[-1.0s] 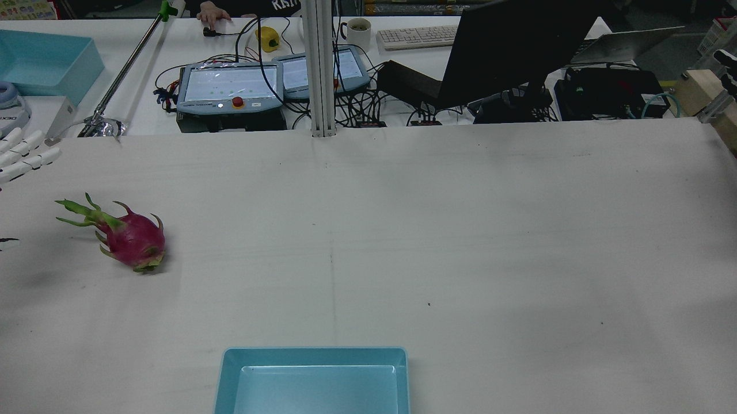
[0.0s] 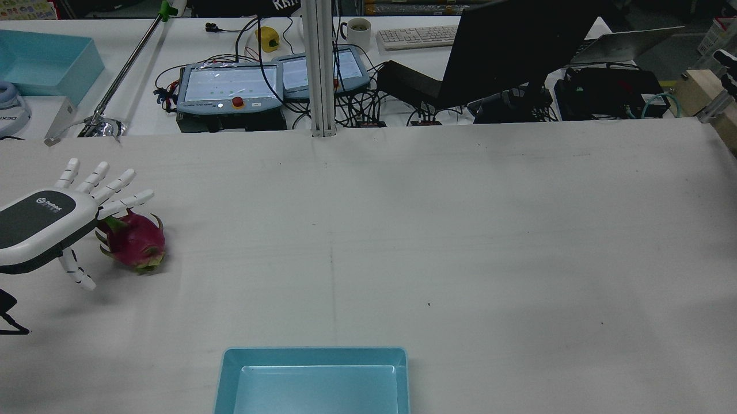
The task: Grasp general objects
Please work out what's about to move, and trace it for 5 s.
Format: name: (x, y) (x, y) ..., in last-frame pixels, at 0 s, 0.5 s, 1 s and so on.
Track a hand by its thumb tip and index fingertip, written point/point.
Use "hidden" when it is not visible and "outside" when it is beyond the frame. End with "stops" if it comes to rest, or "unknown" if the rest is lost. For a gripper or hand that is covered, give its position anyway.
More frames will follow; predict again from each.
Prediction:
pink dragon fruit: (128, 237) (128, 237) (128, 237) (128, 237) (128, 237) (127, 238) (126, 239) (126, 239) (126, 237) (148, 243) (179, 259)
white five-fingered robot hand: (93, 287)/(153, 193) (141, 295)/(196, 208) (153, 297)/(206, 211) (145, 292)/(196, 204) (127, 281)/(177, 194) (122, 276)/(165, 199) (122, 273)/(154, 208) (121, 270)/(147, 215) (122, 270)/(149, 219) (144, 275)/(174, 223) (172, 292)/(207, 237)

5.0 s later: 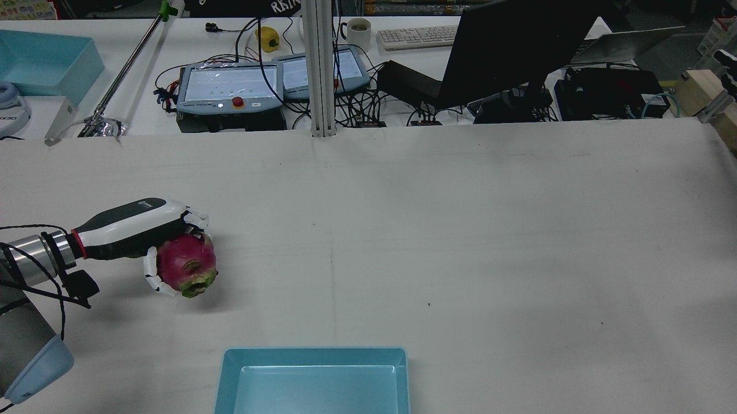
pink dragon fruit: (181, 260) (196, 277) (217, 321) (243, 373) (263, 397) (280, 404) (297, 412) (308, 411) stops
white five-fingered robot hand: (174, 293)/(208, 238) (179, 313)/(229, 259) (193, 359)/(255, 302) (206, 400)/(284, 356) (211, 413)/(307, 359) (212, 413)/(325, 331) (213, 413)/(344, 302) (128, 264)/(213, 189) outside outside outside

